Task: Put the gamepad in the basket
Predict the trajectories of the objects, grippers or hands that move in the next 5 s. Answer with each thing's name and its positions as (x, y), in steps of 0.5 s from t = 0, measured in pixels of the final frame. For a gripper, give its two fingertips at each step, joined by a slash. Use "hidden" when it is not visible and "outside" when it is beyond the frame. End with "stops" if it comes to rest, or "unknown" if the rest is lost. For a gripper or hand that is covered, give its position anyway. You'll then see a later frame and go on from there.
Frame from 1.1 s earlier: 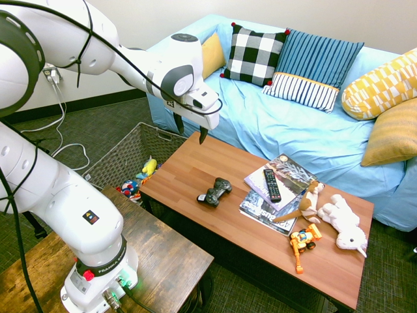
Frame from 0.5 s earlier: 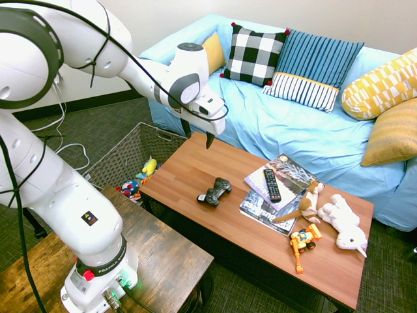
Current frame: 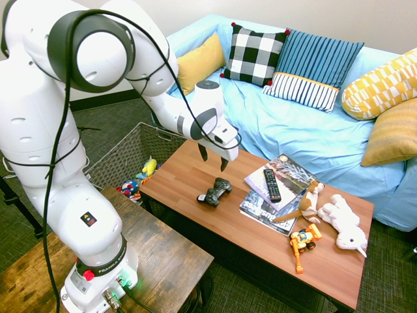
black gamepad: (216, 192) (216, 192) (216, 192) (215, 191) (215, 191) (214, 190) (206, 166) (183, 131) (158, 125) (137, 143) (134, 158)
gripper: (221, 166)/(206, 157) (226, 184)/(212, 174) (225, 193)/(212, 183) (224, 200)/(211, 189) (222, 199)/(209, 188) (219, 196)/(211, 190) (216, 171)/(207, 165) (189, 128)/(180, 124) (163, 127)/(155, 124) (142, 147)/(135, 145) (139, 155)/(132, 153)

